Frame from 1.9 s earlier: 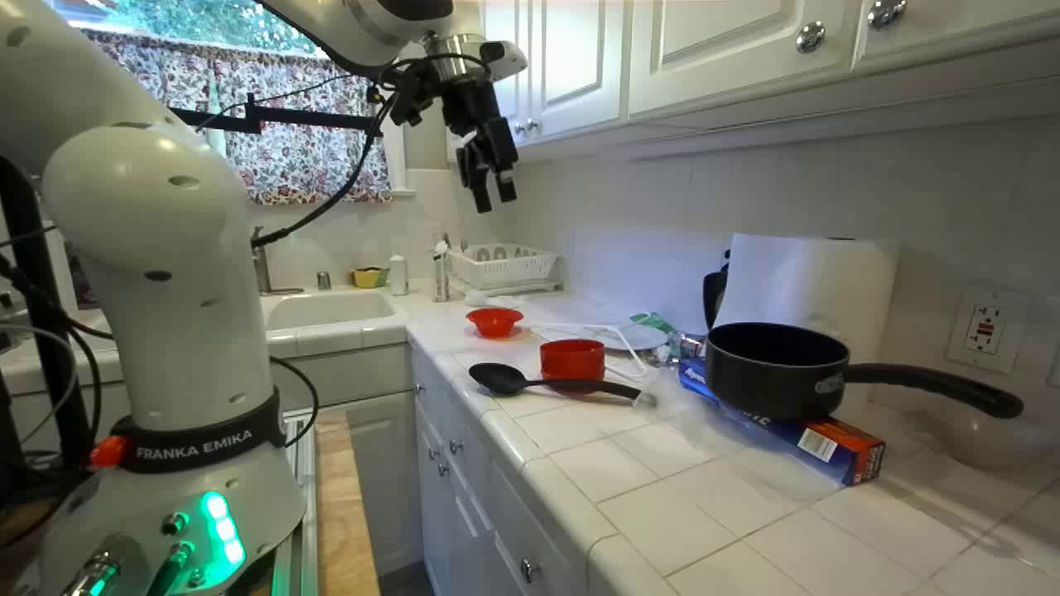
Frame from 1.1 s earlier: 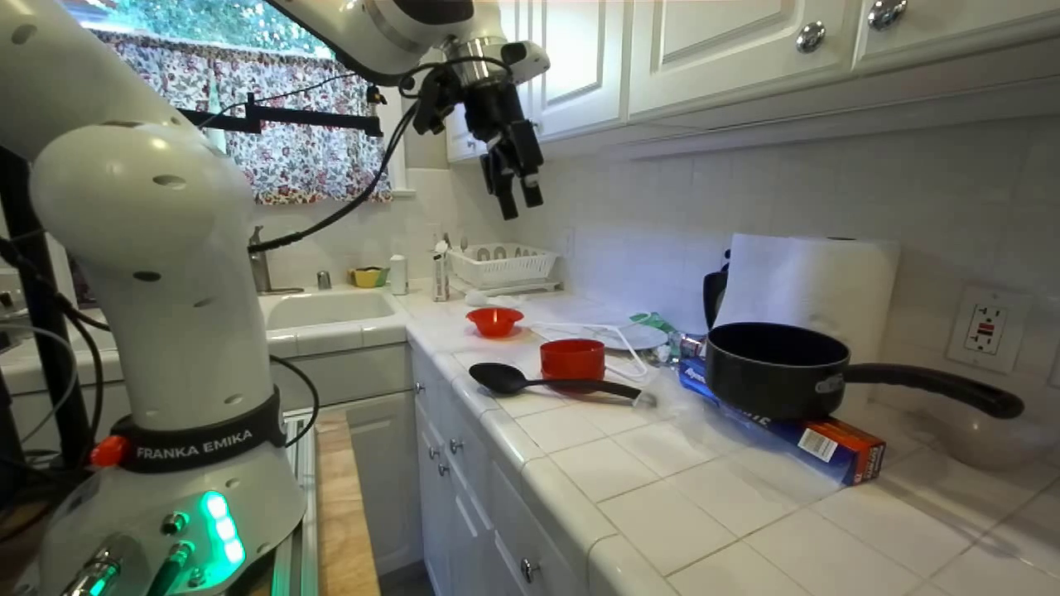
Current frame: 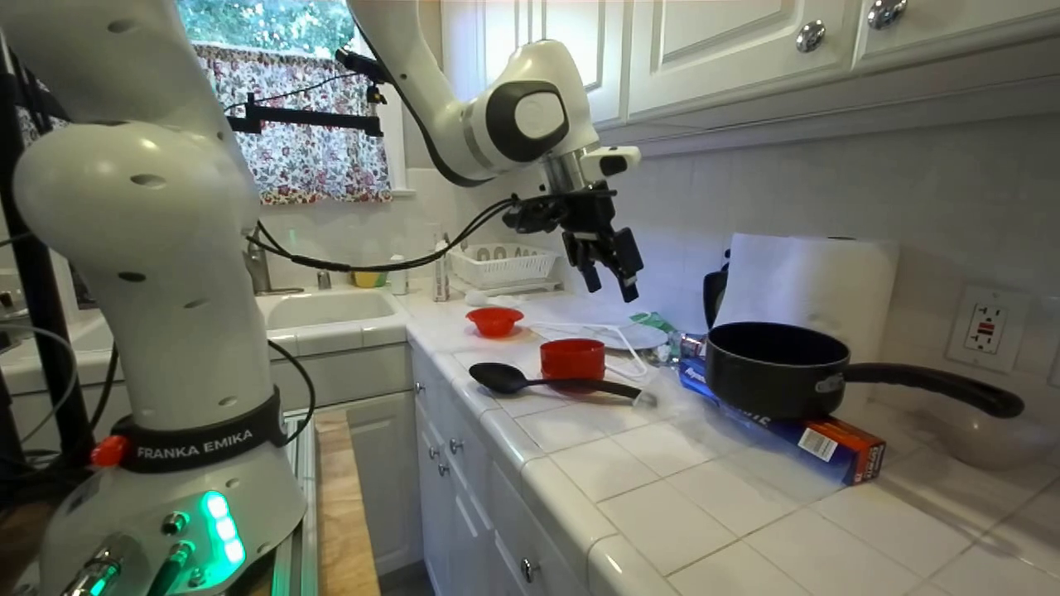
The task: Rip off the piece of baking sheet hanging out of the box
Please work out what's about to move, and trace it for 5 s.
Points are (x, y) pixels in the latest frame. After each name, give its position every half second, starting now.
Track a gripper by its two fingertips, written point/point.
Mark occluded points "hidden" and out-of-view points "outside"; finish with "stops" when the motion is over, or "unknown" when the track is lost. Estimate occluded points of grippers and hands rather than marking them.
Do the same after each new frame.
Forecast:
gripper: (631, 297)/(598, 289) (632, 307)/(599, 297) (645, 334)/(614, 320) (663, 357)/(631, 341) (670, 375)/(638, 361) (674, 384)/(643, 372) (676, 397)/(653, 389) (679, 406)/(673, 403) (679, 410)/(677, 409) (684, 416)/(683, 415) (690, 421)/(689, 421)

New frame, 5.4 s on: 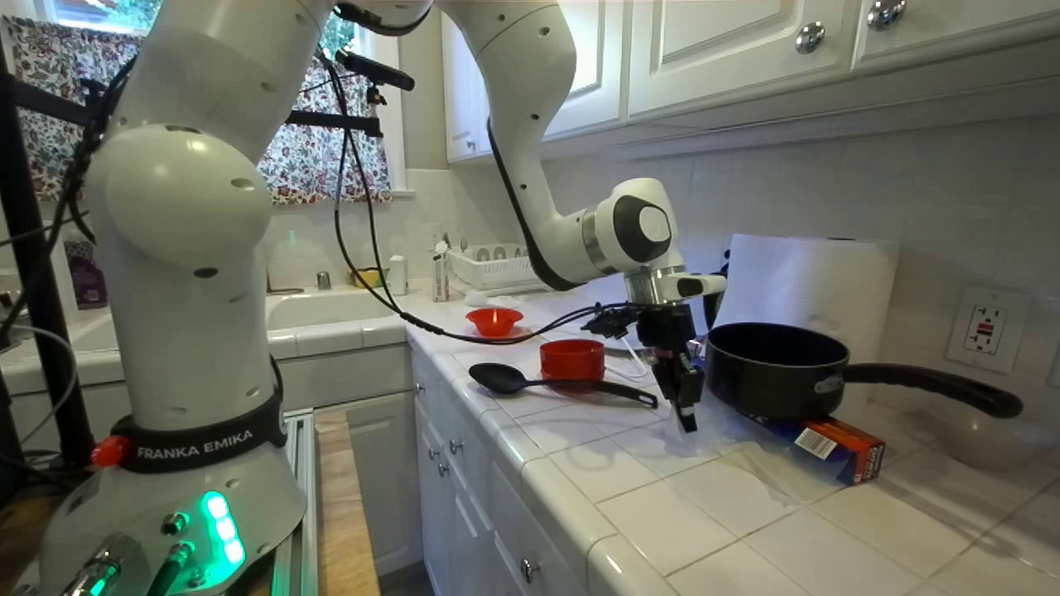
translucent baking sheet: (739, 445) (742, 447) (743, 448) (747, 451) (754, 454) (754, 458) (756, 461) (764, 469) (761, 479) (755, 489) (751, 499)
gripper: (690, 429)/(689, 428) (698, 436)/(698, 436) (703, 442)/(702, 442) (710, 455)/(710, 454) (728, 460)/(727, 459) (726, 479)/(725, 478) (725, 491)/(724, 490) (750, 495)/(749, 495) (733, 525)/(733, 523) (723, 542)/(723, 541) (717, 551)/(717, 549)

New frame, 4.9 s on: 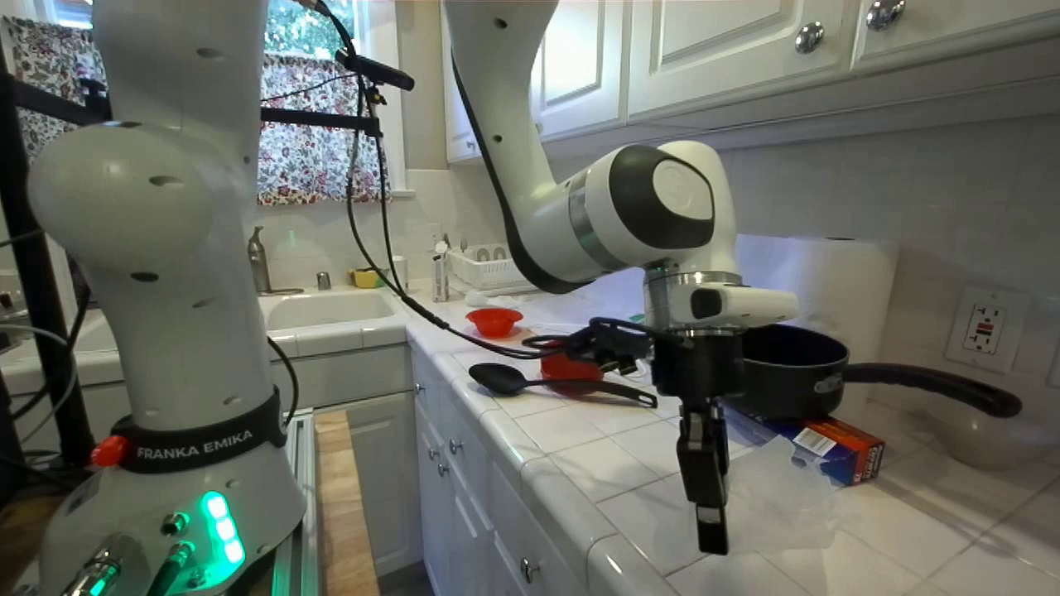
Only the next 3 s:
translucent baking sheet: (750, 498) (754, 505) (758, 510) (763, 514) (771, 517) (758, 514) (741, 519)
gripper: (718, 550)/(718, 549) (712, 555)/(713, 553) (714, 561)/(715, 560) (717, 562)/(718, 561) (720, 567)/(721, 566) (726, 464)/(727, 461) (714, 396)/(717, 392)

